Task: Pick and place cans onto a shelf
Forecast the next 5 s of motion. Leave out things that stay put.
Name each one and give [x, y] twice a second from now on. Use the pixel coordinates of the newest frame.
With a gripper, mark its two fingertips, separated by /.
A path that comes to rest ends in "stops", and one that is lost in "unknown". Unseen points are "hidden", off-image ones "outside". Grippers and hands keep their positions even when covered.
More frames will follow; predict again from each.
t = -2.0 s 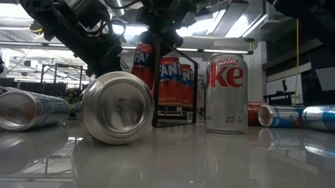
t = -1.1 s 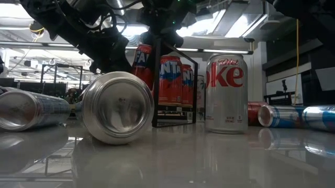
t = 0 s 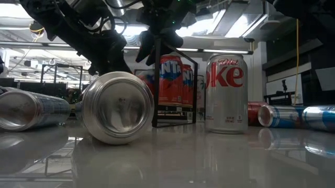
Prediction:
orange Fanta can: [139, 87] [138, 94] stops
robot's left gripper: [127, 80]/[133, 77] [129, 78]/[135, 75] [130, 76]/[136, 73] [130, 76]/[136, 73] [130, 76]/[136, 73] [136, 68]/[142, 63] [137, 66]/[143, 61] [138, 67]/[145, 59] [137, 68]/[147, 57] [136, 66]/[147, 57] [141, 62]/[150, 51]
robot's right gripper: [147, 67]/[137, 64] [144, 69]/[138, 63] [145, 69]/[138, 62] [145, 69]/[138, 59] [146, 63]/[139, 55] [154, 41]/[148, 36] [188, 12]/[183, 15] [208, 25]/[206, 29] [216, 30]/[215, 36] [213, 42]/[211, 47] [204, 47]/[201, 57]

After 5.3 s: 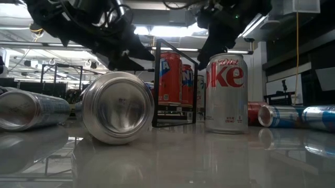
robot's left gripper: [144, 70]/[155, 60] [147, 76]/[159, 68] [147, 76]/[159, 68] [147, 76]/[159, 68] [147, 75]/[159, 68] [146, 75]/[158, 68] [147, 76]/[158, 69] [146, 76]/[158, 70] stops
robot's right gripper: [197, 62]/[198, 70] [189, 73]/[194, 80] [184, 76]/[194, 78] [186, 77]/[196, 80] [179, 71]/[188, 78] [180, 73]/[192, 76] [178, 71]/[189, 79] [178, 69]/[188, 79] [175, 69]/[188, 78] [179, 73]/[194, 80] [181, 74]/[197, 78]

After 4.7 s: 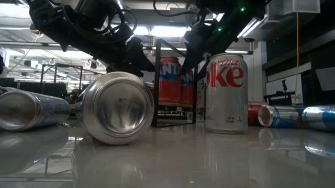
orange Fanta can: [138, 94] [138, 94] [138, 94] [138, 94] [138, 94] [137, 87] [135, 68] [133, 50] [135, 31] [140, 18] [142, 14]
robot's left gripper: [144, 76]/[156, 71] [144, 74]/[156, 70] [132, 82]/[144, 77] [123, 96]/[134, 94] [123, 96]/[132, 96] [121, 92]/[129, 92] [116, 75]/[125, 74] [115, 57]/[124, 53] [124, 35]/[133, 28] [130, 26]/[135, 17] [131, 23]/[134, 13]
robot's right gripper: [181, 74]/[196, 79] [182, 75]/[197, 79] [183, 77]/[197, 82] [189, 79]/[202, 83] [193, 53]/[205, 63] [190, 24]/[199, 38] [182, 7]/[188, 25] [177, 10]/[183, 28] [173, 9]/[177, 32] [167, 3]/[169, 30] outside/[165, 18]

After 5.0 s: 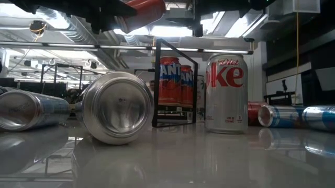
orange Fanta can: [142, 14] [147, 19] [148, 19] [148, 19] [149, 20] [148, 20] [148, 20] [148, 20] [147, 18] [147, 17] [148, 26]
robot's left gripper: [131, 23]/[134, 13] [136, 29]/[138, 20] [136, 30]/[139, 20] [137, 30]/[139, 19] [138, 33]/[140, 23] [138, 35]/[140, 24] [138, 35]/[140, 24] [135, 28]/[137, 15] [135, 24]/[136, 12] [135, 23]/[137, 15] [132, 25]/[138, 15]
robot's right gripper: outside/[165, 18] outside/[167, 26] outside/[168, 25] outside/[168, 27] outside/[159, 31] [153, 0]/[158, 29] [153, 2]/[158, 28] outside/[157, 25] outside/[158, 25] [153, 0]/[158, 26] [154, 12]/[161, 37]

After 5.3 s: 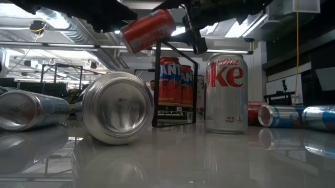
orange Fanta can: [148, 31] [150, 29] [150, 25] [150, 28] [149, 40] [148, 49] [145, 48] [142, 56] [141, 67] [142, 69] [142, 72]
robot's left gripper: [132, 27]/[137, 17] [116, 16]/[122, 8] [115, 27]/[121, 21] [123, 47]/[129, 42] [125, 64]/[127, 59] [120, 69]/[125, 68] [118, 71]/[124, 70] [115, 75]/[119, 76] [111, 77]/[116, 79] [114, 72]/[122, 72] [115, 81]/[124, 81]
robot's right gripper: [154, 11]/[160, 36] [155, 9]/[160, 34] outside/[163, 21] [150, 12]/[156, 32] [152, 30]/[157, 47] [148, 25]/[152, 42] [147, 24]/[151, 40] [143, 40]/[148, 53] [140, 52]/[145, 63] [141, 54]/[147, 64] [141, 54]/[147, 64]

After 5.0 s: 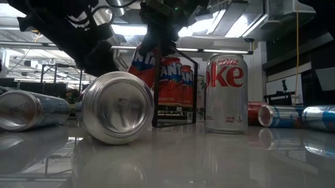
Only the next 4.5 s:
robot's left gripper: [115, 81]/[124, 81] [118, 82]/[127, 82] [118, 83]/[127, 81] [118, 83]/[127, 82] [118, 83]/[127, 82] [119, 83]/[126, 82] [122, 81]/[128, 79] [127, 77]/[131, 74] [132, 74]/[136, 71] [135, 73]/[138, 68]
robot's right gripper: [141, 54]/[147, 64] [141, 55]/[147, 64] [141, 54]/[146, 64] [141, 54]/[146, 64] [140, 54]/[147, 66] [141, 52]/[147, 64] [157, 9]/[161, 28] outside/[191, 15] [204, 13]/[196, 30] [200, 13]/[193, 30]

